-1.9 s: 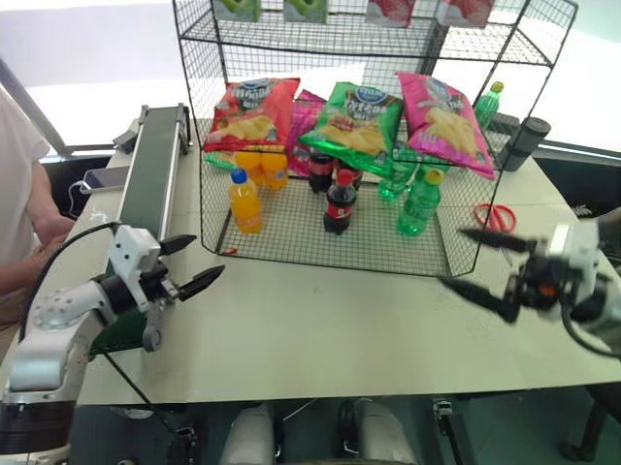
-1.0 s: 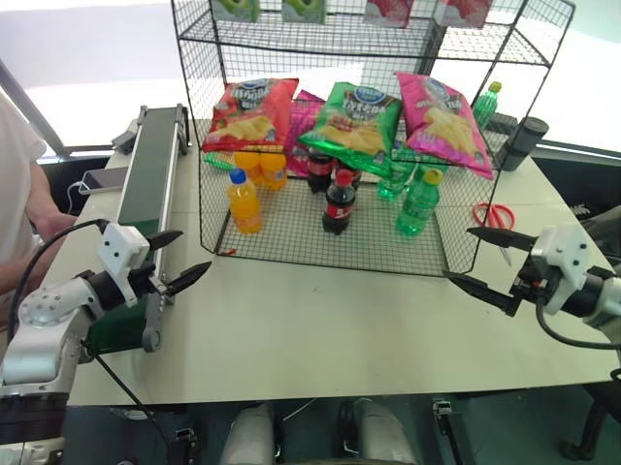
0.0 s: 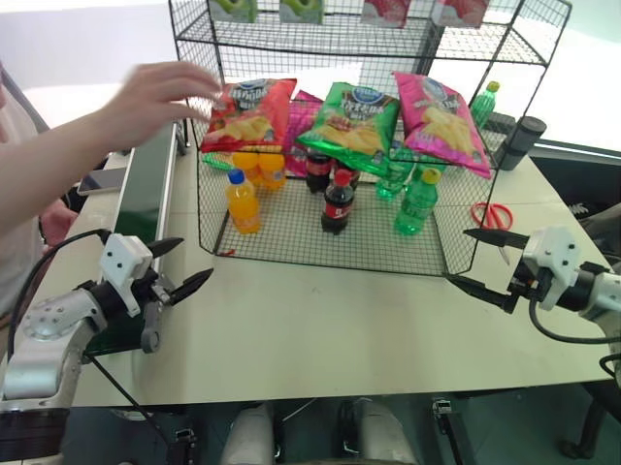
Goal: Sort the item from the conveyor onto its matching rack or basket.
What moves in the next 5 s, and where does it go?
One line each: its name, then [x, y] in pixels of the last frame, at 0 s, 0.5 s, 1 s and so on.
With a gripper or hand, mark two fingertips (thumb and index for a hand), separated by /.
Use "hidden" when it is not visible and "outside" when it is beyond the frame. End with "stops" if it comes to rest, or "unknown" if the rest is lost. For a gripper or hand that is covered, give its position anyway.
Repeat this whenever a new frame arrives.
pink chip bag: [441, 123] [433, 122] [425, 121] [336, 137] [136, 113] [158, 114] [171, 128] [164, 142] [158, 159] [150, 177] [145, 199]
left gripper: [184, 239]/[213, 268] [187, 239]/[216, 269] [190, 239]/[219, 269] [192, 234]/[222, 265] [197, 236]/[225, 267] [197, 236]/[225, 267] [188, 242]/[218, 266] [174, 253]/[205, 265] [134, 245]/[169, 270] [92, 238]/[125, 280] [92, 241]/[120, 281]
right gripper: [463, 232]/[442, 274] [460, 231]/[438, 272] [457, 231]/[433, 270] [454, 231]/[431, 269] [456, 233]/[432, 270] [451, 227]/[426, 264] [438, 225]/[415, 262] [420, 226]/[399, 262] [381, 232]/[367, 274] [342, 242]/[334, 288] [334, 244]/[329, 291]
hand on the left: [209, 119]/[222, 92] [287, 111]/[299, 87] [365, 102]/[376, 82] [350, 84]/[364, 59] [114, 70]/[129, 58] [159, 107]/[169, 105] [139, 158]/[151, 158] [57, 220]/[71, 224] [45, 243]/[56, 250] [49, 256]/[56, 265] [43, 275]/[52, 283]
hand on the right: [78, 214]/[66, 235] [79, 213]/[67, 234] [80, 212]/[67, 233] [81, 211]/[68, 232] [85, 215]/[74, 235] [85, 217]/[75, 236] [81, 219]/[72, 238] [74, 223]/[67, 241] [73, 228]/[65, 244] [75, 231]/[64, 247] [78, 224]/[64, 248]

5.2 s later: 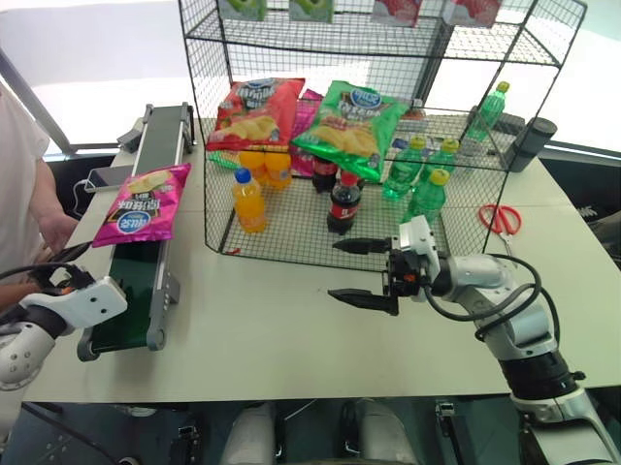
pink chip bag: [144, 206] [142, 222] [143, 218] [155, 224] [239, 280] [295, 265] [311, 268] [389, 217] [461, 159] [472, 128] [454, 122]
left gripper: [92, 242]/[118, 281] [106, 244]/[127, 270] [120, 242]/[132, 258] [145, 249]/[147, 253] [233, 294]/[228, 286] [281, 281]/[275, 274] [293, 276]/[288, 270] [285, 246]/[291, 258] [280, 216]/[297, 247] [286, 206]/[308, 238] [289, 207]/[311, 240]
right gripper: [332, 245]/[327, 292] [330, 237]/[325, 284] [331, 230]/[326, 278] [335, 228]/[329, 274] [349, 250]/[349, 287] [355, 273]/[350, 306] [342, 294]/[338, 312] [393, 254]/[388, 263] [456, 194]/[454, 198] [497, 140]/[504, 130] [486, 137]/[495, 122]

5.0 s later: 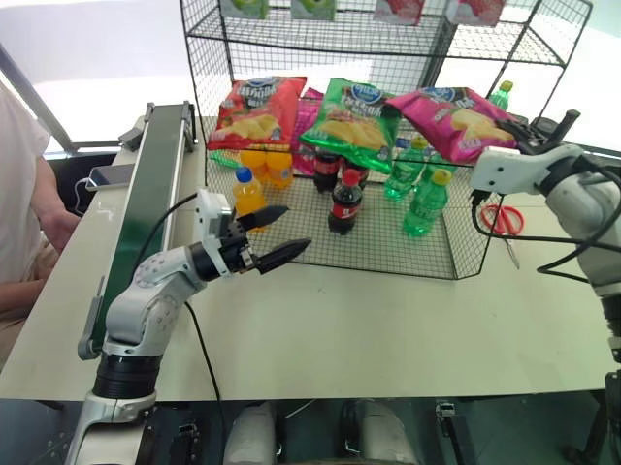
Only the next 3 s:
left gripper: [289, 207]/[311, 240] [294, 211]/[316, 244] [292, 211]/[316, 244] [294, 214]/[317, 249] [295, 216]/[318, 253] [295, 216]/[318, 253] [289, 219]/[312, 255]
right gripper: [485, 137]/[495, 121] [481, 140]/[489, 126] [475, 134]/[486, 117] [463, 132]/[473, 115] [446, 158]/[443, 145] [441, 158]/[453, 131] [428, 140]/[403, 181]

